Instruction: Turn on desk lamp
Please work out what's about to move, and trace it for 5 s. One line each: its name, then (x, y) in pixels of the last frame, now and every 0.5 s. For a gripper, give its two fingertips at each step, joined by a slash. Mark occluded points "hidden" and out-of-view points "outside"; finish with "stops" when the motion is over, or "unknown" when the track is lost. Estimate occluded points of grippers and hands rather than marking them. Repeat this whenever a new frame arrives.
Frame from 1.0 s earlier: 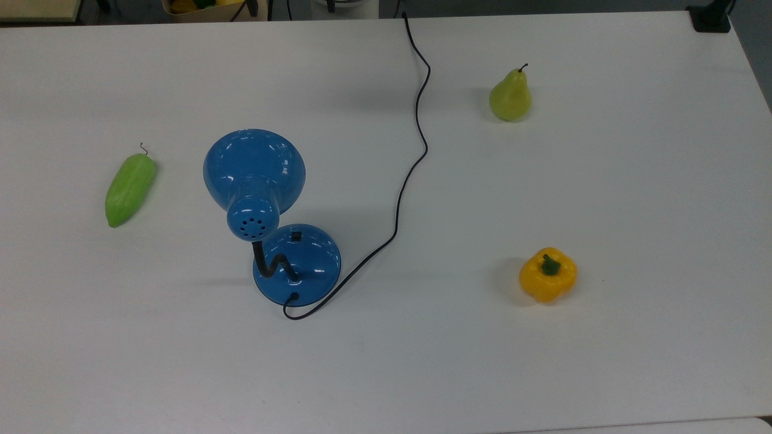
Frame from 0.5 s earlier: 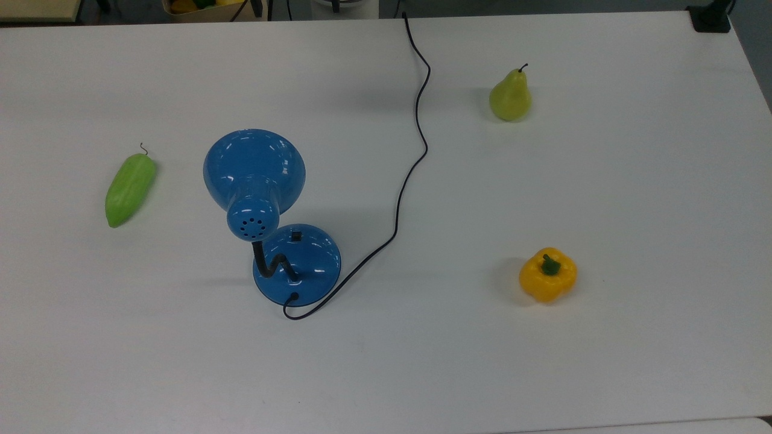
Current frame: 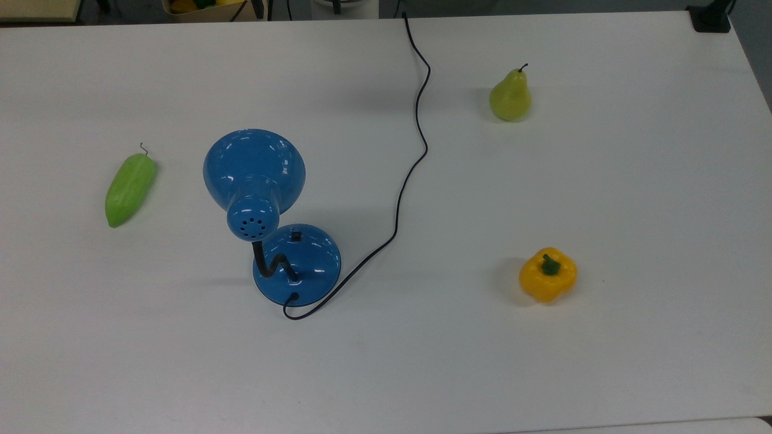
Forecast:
gripper: (261, 18)/(329, 13) (266, 22)/(326, 16) (284, 26)/(312, 24) (297, 26)/(299, 25) (300, 25)/(301, 25) (299, 29)/(300, 29) (295, 66)/(296, 66) (296, 112)/(297, 112) (295, 148)/(295, 148) (291, 185)/(291, 185) (290, 213)/(291, 213)

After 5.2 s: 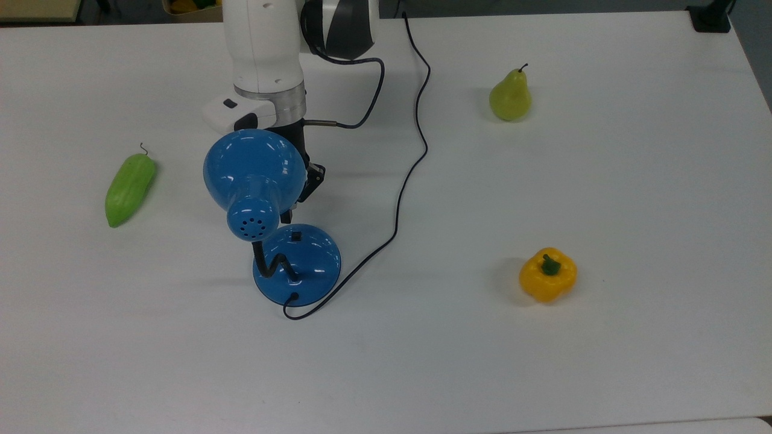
gripper: (289, 220)/(290, 220) (292, 224)/(292, 224) (297, 233)/(297, 233) (300, 238)/(301, 238) (301, 240)/(301, 240) (301, 240)/(301, 240) (310, 220)/(310, 220) (310, 122)/(330, 120) (280, 38)/(341, 38) (275, 5)/(341, 8) (268, 19)/(336, 16)

